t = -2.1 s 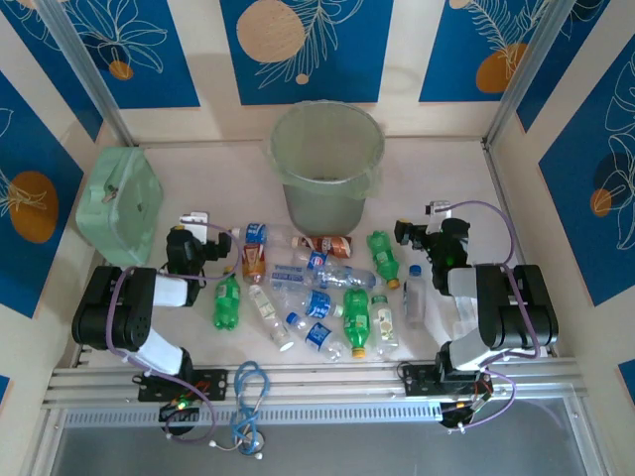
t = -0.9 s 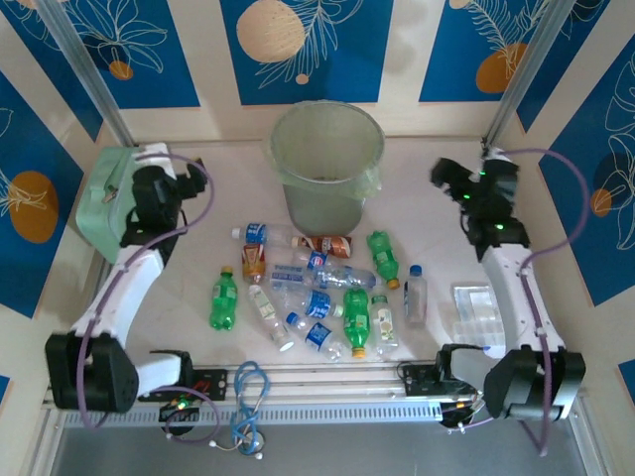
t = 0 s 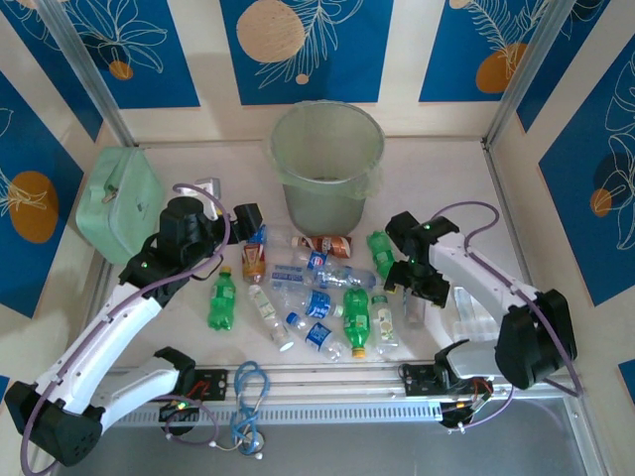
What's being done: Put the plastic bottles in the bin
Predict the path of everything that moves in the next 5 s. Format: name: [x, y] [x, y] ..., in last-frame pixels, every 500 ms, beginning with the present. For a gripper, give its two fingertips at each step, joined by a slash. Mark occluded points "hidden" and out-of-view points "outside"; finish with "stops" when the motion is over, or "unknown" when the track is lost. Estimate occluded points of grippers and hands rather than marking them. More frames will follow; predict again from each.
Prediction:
clear bottle with blue cap: [415, 297] [415, 297] [415, 297] [414, 273] [386, 216] [354, 199] [348, 198] [344, 192] hidden hidden hidden
robot's left gripper: [225, 212]/[255, 208] [235, 213]/[262, 208] [238, 212]/[264, 207] [241, 212]/[267, 208] [294, 213]/[318, 225] [326, 220]/[351, 242] [331, 217]/[350, 233] [331, 216]/[347, 229] [318, 153]/[339, 159] [311, 150]/[330, 153] [303, 154]/[335, 158]
robot's right gripper: [400, 293]/[434, 302] [404, 295]/[433, 303] [407, 299]/[428, 305] [411, 281]/[428, 288] [375, 214]/[389, 224] [344, 201]/[357, 211] [337, 200]/[350, 211] [335, 194]/[358, 213] [416, 196]/[438, 223] [414, 235]/[441, 260] [420, 243]/[453, 267]

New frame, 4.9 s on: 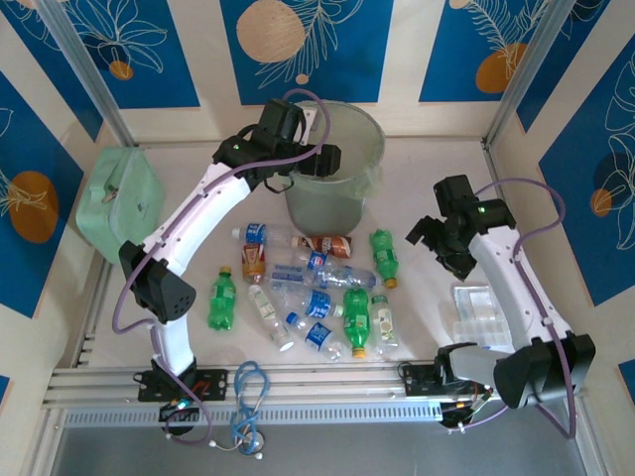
green bottle with yellow cap: [384, 258] [384, 258] [384, 258] [389, 258] [398, 257] [405, 240] [395, 207] [383, 196] [380, 198] [375, 194] [359, 163]
robot's left gripper: [303, 154]/[335, 159] [284, 144]/[315, 150] [268, 196]/[294, 203] [269, 191]/[295, 198] [269, 192]/[295, 198] [277, 193]/[301, 200] [336, 214]/[350, 225] [357, 228]/[363, 238] [363, 235]/[366, 241] [360, 235]/[363, 239] [338, 183]/[346, 190]
robot's right gripper: [419, 245]/[452, 268] [391, 242]/[422, 258] [377, 251]/[407, 261] [377, 251]/[403, 258] [390, 255]/[409, 261] [403, 227]/[419, 237] [384, 191]/[395, 202] [377, 179]/[385, 191] [373, 180]/[380, 192] [372, 182]/[382, 196] [403, 190]/[426, 212]

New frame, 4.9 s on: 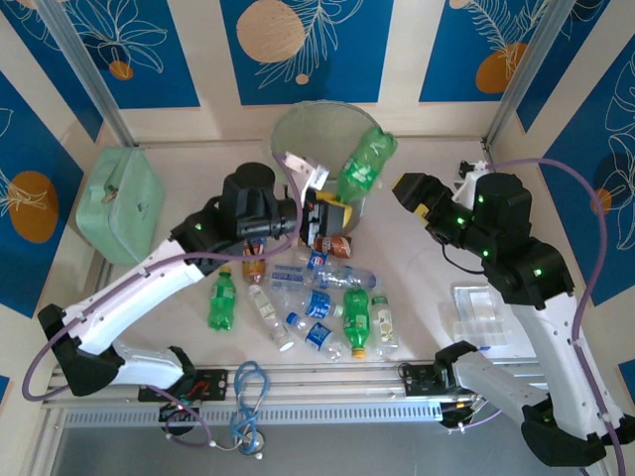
green bottle with yellow cap: [363, 168] [343, 143] [330, 129] [328, 133] hidden hidden hidden hidden hidden hidden hidden
clear bottle with green neck band: [383, 322] [383, 322] [383, 322] [383, 322] [383, 322] [383, 322] [384, 322] [388, 322] [392, 323] [395, 305] [386, 239]
robot's left gripper: [343, 204]/[350, 210] [320, 142]/[330, 147] [312, 155]/[321, 160] [308, 161]/[317, 165] [298, 156]/[324, 167] [266, 162]/[295, 171] [272, 194]/[297, 200] [275, 193]/[300, 198] [276, 194]/[301, 199] [275, 194]/[302, 199] [298, 198]/[321, 206]
robot's right gripper: [397, 184]/[418, 205] [401, 220]/[427, 242] [401, 257]/[430, 276] [401, 264]/[430, 282] [384, 289]/[416, 300] [375, 310]/[409, 316] [375, 315]/[405, 318] [378, 318]/[407, 321] [384, 316]/[407, 320] [388, 303]/[409, 308] [381, 230]/[398, 240]

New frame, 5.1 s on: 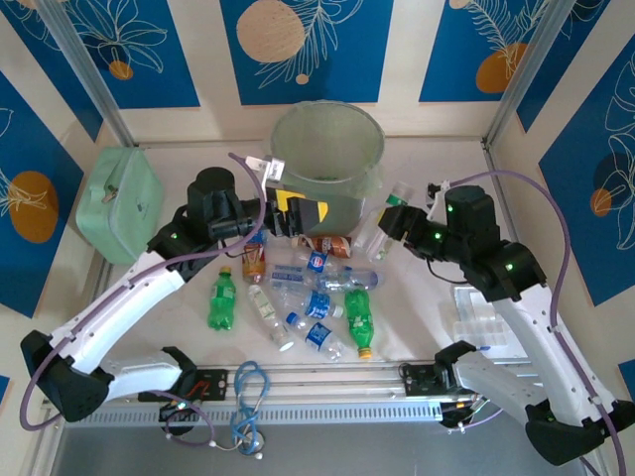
clear bottle with green neck band: [384, 224] [371, 189] [368, 183] [365, 181] [355, 155] [323, 106] [320, 142] [331, 183] [326, 185] stops
robot's left gripper: [304, 198]/[325, 205] [340, 215]/[349, 219] [354, 203]/[353, 204] [355, 202]/[354, 202] [342, 166]/[347, 167] [313, 126]/[330, 126] [296, 150]/[318, 152] [285, 145]/[316, 148] [253, 191]/[281, 193] [254, 215]/[278, 215] [259, 222]/[282, 222]
robot's right gripper: [381, 219]/[396, 229] [372, 185]/[380, 194] [368, 178]/[372, 187] [366, 177]/[370, 187] [388, 174]/[404, 194] [391, 208]/[409, 231] [395, 252]/[419, 275] [376, 271]/[402, 290] [360, 296]/[392, 306] [378, 265]/[396, 289] [381, 261]/[391, 283]

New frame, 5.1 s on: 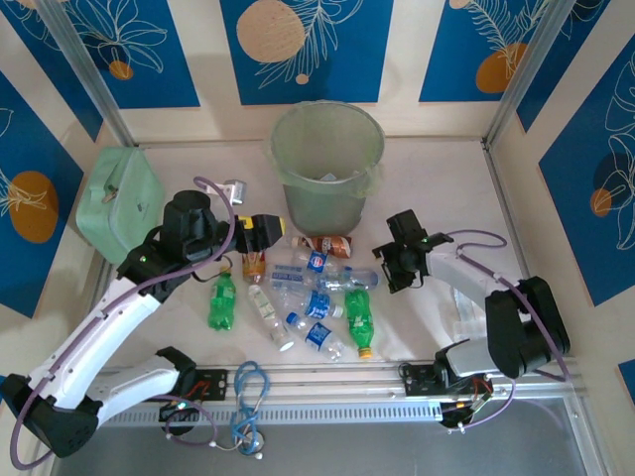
clear unlabelled bottle: [349, 281] [350, 281] [353, 282] [355, 276] [352, 265] [347, 256] [342, 253] [340, 251] [335, 222] [323, 153] [320, 144]
robot's left gripper: [259, 222]/[282, 222] [260, 224]/[282, 224] [260, 225]/[283, 225] [267, 226]/[292, 227] [318, 247]/[337, 255] [341, 247]/[353, 254] [351, 250]/[361, 253] [353, 246]/[360, 248] [345, 214]/[355, 218] [323, 131]/[337, 131] [314, 135]/[335, 131]
robot's right gripper: [380, 261]/[390, 282] [376, 268]/[384, 285] [376, 270]/[380, 279] [379, 255]/[383, 262] [375, 227]/[380, 233] [372, 211]/[377, 216] [364, 210]/[369, 215] [364, 210]/[369, 214] [403, 205]/[424, 226] [387, 285]/[413, 301] [380, 299]/[407, 316]

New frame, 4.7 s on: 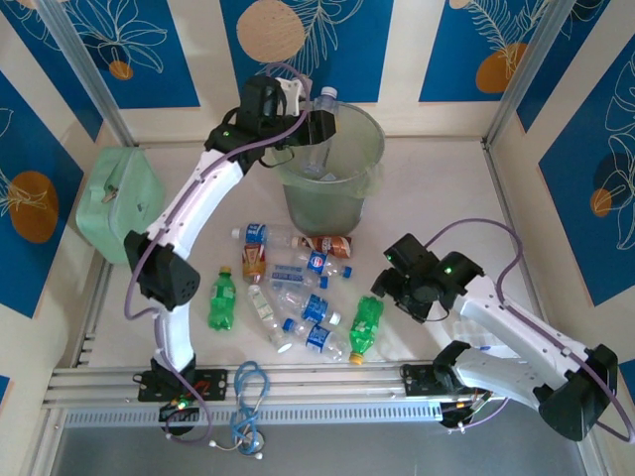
clear unlabelled bottle: [319, 135] [320, 151] [321, 167] [321, 182] stops
green bottle with yellow cap: [365, 328] [363, 327] [361, 326] [359, 325] [361, 317] [363, 308] [369, 288] [380, 241] [379, 229] stops
robot's left gripper: [321, 126]/[335, 124] [313, 136]/[337, 131] [287, 147]/[309, 143] [268, 211]/[287, 208] [267, 216]/[285, 213] [267, 218]/[285, 215] [276, 216]/[292, 213] [332, 246]/[341, 252] [345, 254]/[349, 259] [352, 258]/[355, 262] [352, 260]/[354, 262]
robot's right gripper: [382, 292]/[408, 308] [377, 301]/[403, 318] [370, 302]/[396, 316] [355, 302]/[385, 315] [353, 302]/[378, 312] [355, 302]/[375, 310] [371, 259]/[389, 271] [396, 210]/[408, 225] [395, 199]/[404, 215] [393, 196]/[401, 212] [391, 199]/[398, 215]

